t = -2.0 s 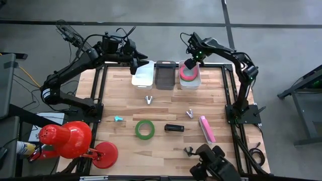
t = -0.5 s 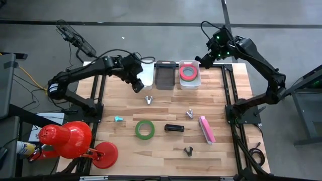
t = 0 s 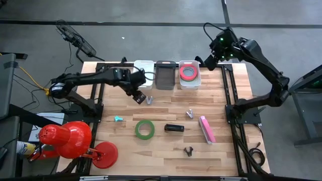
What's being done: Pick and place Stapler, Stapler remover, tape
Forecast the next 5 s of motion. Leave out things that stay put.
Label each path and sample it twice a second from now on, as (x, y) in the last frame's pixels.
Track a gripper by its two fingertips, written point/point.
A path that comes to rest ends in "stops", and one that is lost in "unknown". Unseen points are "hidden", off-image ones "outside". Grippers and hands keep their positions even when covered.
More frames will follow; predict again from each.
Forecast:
green tape roll: (145, 130) (145, 130) (145, 130) (145, 130) (145, 130) (143, 129) (143, 129) (147, 127) (154, 113) (167, 87) (178, 68)
robot's left gripper: (136, 94)/(139, 98) (135, 106)/(141, 110) (137, 116)/(143, 121) (138, 119)/(143, 125) (139, 119)/(141, 127) (139, 120)/(140, 124) (140, 121)/(140, 124) (143, 119)/(144, 121) (150, 104)/(151, 106) (161, 78)/(163, 80) (172, 54)/(174, 57)
robot's right gripper: (207, 59)/(213, 55) (211, 58)/(216, 54) (212, 61)/(216, 55) (211, 62)/(216, 56) (211, 62)/(215, 56) (211, 61)/(215, 55) (211, 61)/(215, 55) (210, 62)/(214, 56) (210, 62)/(214, 56) (206, 64)/(208, 58) (201, 68)/(201, 61)

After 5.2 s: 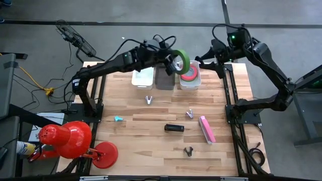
green tape roll: (181, 62) (182, 60) (182, 59) (184, 57) (186, 55) (188, 55) (191, 54) (192, 58) (192, 65) (192, 72) (192, 76)
robot's left gripper: (176, 51)/(178, 54) (178, 47)/(180, 50) (178, 48)/(180, 51) (178, 48)/(180, 52) (171, 46)/(175, 52) (157, 44)/(162, 51) (150, 43)/(155, 50) stops
robot's right gripper: (200, 67)/(199, 60) (190, 70)/(188, 62) (183, 73)/(181, 65) (183, 71)/(182, 67) (184, 65)/(184, 62) (189, 58)/(190, 55) (185, 61)/(187, 60) (182, 56)/(184, 55) (185, 58)/(187, 59) (186, 66)/(187, 67) (189, 72)/(190, 74)

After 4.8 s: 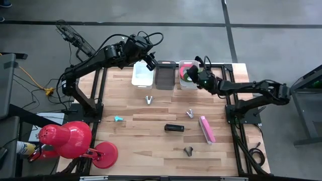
robot's left gripper: (149, 46)/(154, 52) (149, 46)/(154, 52) (149, 46)/(154, 52) (149, 45)/(154, 52) (149, 45)/(154, 51) (149, 45)/(154, 51) (149, 45)/(154, 52) (149, 46)/(154, 52) (148, 46)/(154, 52) (145, 49)/(151, 54) (145, 51)/(150, 57)
robot's right gripper: (187, 70)/(188, 72) (189, 70)/(190, 72) (185, 71)/(186, 73) (185, 72)/(186, 76) (185, 73)/(186, 77) (186, 72)/(188, 75) (190, 75)/(192, 78) (187, 74)/(192, 78) (186, 73)/(191, 78) (193, 70)/(198, 71) (201, 80)/(207, 79)

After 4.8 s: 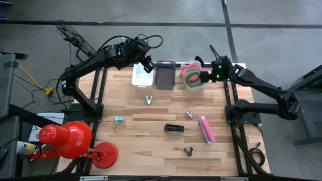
robot's left gripper: (145, 50)/(150, 56) (146, 52)/(151, 57) (146, 63)/(151, 68) (149, 75)/(154, 81) (146, 79)/(150, 84) (143, 86)/(146, 90) (145, 91)/(147, 96) stops
robot's right gripper: (199, 77)/(204, 76) (203, 75)/(209, 73) (211, 73)/(218, 69) (213, 81)/(220, 77) (213, 88)/(220, 85) (214, 100)/(222, 98) (211, 113)/(219, 110) (206, 123)/(213, 119) (200, 126)/(209, 121) (201, 127)/(210, 123) (204, 128)/(208, 125)

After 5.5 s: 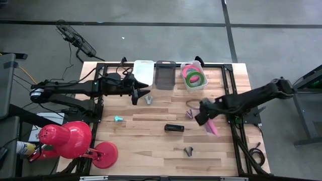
pink stapler: (210, 122) (198, 98) (188, 85) (178, 79) (171, 77) (165, 75) (165, 74) (164, 74) (160, 70) stops
robot's left gripper: (149, 86)/(151, 91) (160, 87)/(161, 92) (164, 83)/(165, 87) (172, 78)/(174, 84) (172, 78)/(174, 85) (171, 76)/(174, 82) (172, 78)/(173, 81) (171, 79)/(173, 82) (164, 73)/(166, 74) (162, 71)/(165, 71) (164, 71)/(168, 71)
robot's right gripper: (199, 118)/(203, 116) (190, 94)/(192, 91) (184, 83)/(183, 80) (172, 77)/(171, 73) (162, 75)/(160, 71) (157, 74)/(156, 70) (157, 73)/(156, 70) (161, 70)/(159, 64) (178, 54)/(180, 48) (199, 50)/(206, 45) (204, 54)/(212, 48)

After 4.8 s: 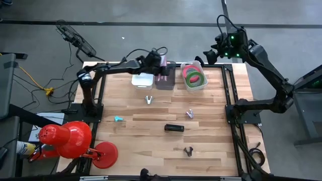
pink stapler: (162, 68) (160, 69) (158, 69) (158, 71) (158, 71) (160, 73) (163, 75) (168, 77) stops
robot's left gripper: (164, 71)/(168, 71) (160, 70)/(164, 71) (158, 71)/(162, 71) (158, 72)/(162, 72) (158, 72)/(161, 72) (159, 73)/(163, 74) (159, 75)/(164, 75) (159, 75)/(165, 75) (164, 73)/(167, 76) (169, 84)/(171, 91) (171, 100)/(170, 111)
robot's right gripper: (203, 53)/(210, 47) (205, 54)/(212, 49) (205, 55)/(212, 48) (206, 56)/(213, 49) (206, 56)/(212, 50) (206, 57)/(213, 50) (206, 57)/(213, 50) (206, 58)/(213, 51) (206, 61)/(212, 54) (208, 63)/(213, 56) (207, 64)/(213, 56)

